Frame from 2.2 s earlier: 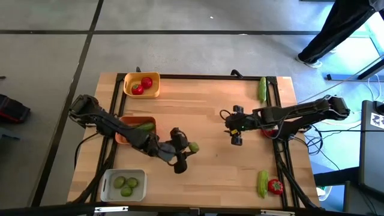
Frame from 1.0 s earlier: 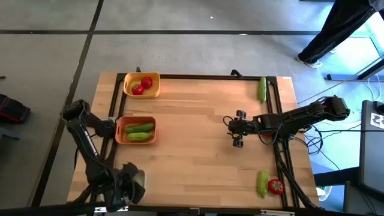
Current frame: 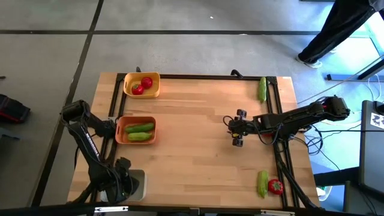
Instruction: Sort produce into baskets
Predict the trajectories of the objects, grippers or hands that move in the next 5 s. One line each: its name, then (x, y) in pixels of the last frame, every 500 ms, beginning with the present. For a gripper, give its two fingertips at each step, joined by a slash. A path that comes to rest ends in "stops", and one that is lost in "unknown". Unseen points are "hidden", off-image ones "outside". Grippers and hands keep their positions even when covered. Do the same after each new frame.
green cucumber: (262, 89) (262, 89) (262, 89) (262, 89) hidden (262, 89) (262, 89) (260, 92) (258, 95) (256, 97) (241, 94)
robot's left gripper: (120, 178)/(127, 181) (121, 178)/(130, 185) (145, 161)/(152, 168) (165, 147)/(170, 155) (176, 140)/(180, 149) (177, 139)/(180, 148) (177, 139)/(180, 148) (177, 137)/(180, 146) (177, 136)/(181, 146) (177, 136)/(182, 145) (180, 134)/(184, 143)
robot's right gripper: (228, 131)/(229, 124) (227, 131)/(228, 124) (226, 129)/(228, 122) (238, 103)/(242, 97) (249, 87)/(255, 83) (252, 85)/(261, 79) (253, 88)/(262, 83) (257, 93)/(264, 87) (256, 97)/(262, 91) (253, 98)/(256, 94) (237, 96)/(240, 92)

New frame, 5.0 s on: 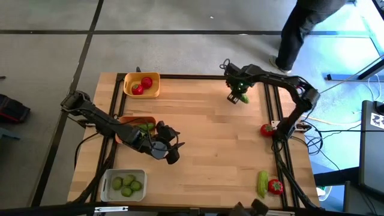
green cucumber: (241, 94) (219, 95) (206, 114) (203, 130) (204, 135) (201, 135) (198, 135) (195, 136) (178, 132) (157, 125) (146, 124)
robot's left gripper: (180, 134)/(184, 143) (187, 135)/(191, 144) (191, 133)/(194, 142) (194, 137)/(197, 147) (193, 133)/(196, 143) (195, 133)/(198, 143) (198, 134)/(200, 143) (198, 136)/(199, 143) (179, 135)/(180, 142) (152, 125)/(153, 132) (138, 124)/(139, 130)
robot's right gripper: (237, 96)/(240, 92) (218, 98)/(220, 94) (203, 118)/(202, 113) (204, 140)/(202, 134) (204, 140)/(202, 134) (200, 139)/(198, 133) (198, 139)/(196, 133) (197, 139)/(195, 131) (206, 152)/(203, 140) (207, 154)/(207, 142) (207, 153)/(208, 142)

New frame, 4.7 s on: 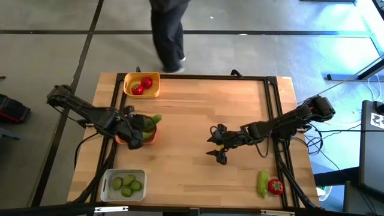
green cucumber: (150, 122) (143, 125) (143, 125) (142, 125) (140, 123) stops
light green cucumber: (263, 184) (263, 184) (263, 184) (263, 184) (263, 184) (263, 184) (263, 184) (263, 184) (258, 179) (252, 172) (246, 166)
robot's left gripper: (143, 123)/(145, 130) (133, 127)/(134, 133) (131, 126)/(133, 132) (129, 122)/(131, 132) (139, 124)/(142, 135) (169, 133)/(169, 144) (170, 133)/(171, 144) (170, 132)/(171, 143) (171, 132)/(171, 144) stops
robot's right gripper: (207, 153)/(208, 142) (207, 153)/(208, 142) (208, 153)/(209, 142) (208, 152)/(209, 141) (206, 152)/(207, 141) (223, 163)/(225, 152) (245, 181)/(250, 173) (259, 183)/(269, 178) (259, 184)/(269, 179) (257, 180)/(263, 176) (246, 171)/(249, 166)

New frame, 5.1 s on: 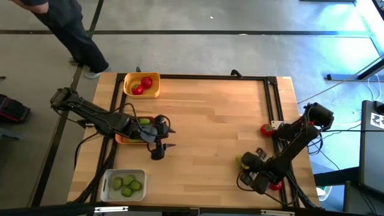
light green cucumber: (245, 165) (229, 155) (214, 146) (207, 142) (205, 142) (202, 142) (185, 136) (176, 133) (163, 132) (150, 132) (143, 129)
robot's left gripper: (176, 133)/(176, 145) (187, 138)/(186, 150) (193, 135)/(194, 146) (200, 133)/(201, 144) (201, 136)/(202, 142) (199, 138)/(200, 144) (184, 131)/(185, 137) (173, 127)/(174, 134) (167, 129)/(168, 136) (152, 128)/(153, 134) (138, 125)/(141, 132)
robot's right gripper: (242, 167)/(245, 162) (223, 151)/(226, 145) (208, 145)/(209, 139) (202, 144)/(203, 138) (201, 145)/(203, 138) (202, 149)/(204, 138) (212, 154)/(214, 143) stops

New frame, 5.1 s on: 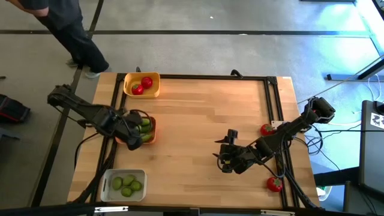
robot's left gripper: (137, 126)/(140, 132) (134, 127)/(138, 133) (132, 127)/(136, 134) (131, 126)/(136, 135) (144, 128)/(148, 138) (168, 134)/(169, 145) (171, 135)/(172, 146) stops
robot's right gripper: (214, 153)/(215, 142) (214, 153)/(216, 142) (214, 153)/(216, 142) (214, 153)/(216, 142) (213, 154)/(215, 143) (217, 151)/(220, 140) (237, 137)/(241, 128) (249, 130)/(256, 122) (254, 124)/(260, 116) (257, 124)/(262, 115) (265, 134)/(273, 123)

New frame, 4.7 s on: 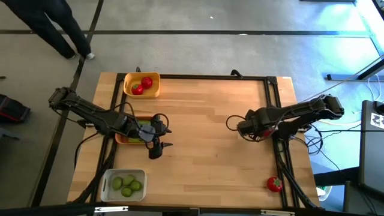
red tomato: (268, 130) (268, 130) (268, 130) (268, 130) (267, 131) (255, 129) hidden hidden (199, 131) (194, 134) (188, 138)
robot's left gripper: (172, 133)/(172, 145) (172, 133)/(172, 144) (172, 134)/(173, 145) (173, 134)/(173, 145) (173, 134)/(173, 145) (173, 133)/(173, 145) (175, 133)/(175, 145) (177, 132)/(177, 144) (178, 131)/(178, 143) (181, 126)/(183, 141) (184, 131)/(183, 148)
robot's right gripper: (259, 128)/(266, 118) (261, 133)/(270, 122) (263, 133)/(271, 123) (265, 136)/(271, 125) (265, 136)/(269, 128) (255, 132)/(258, 124) (235, 137)/(238, 128) (215, 141)/(218, 132) (201, 136)/(203, 127) (190, 137)/(192, 127) (186, 142)/(187, 132)

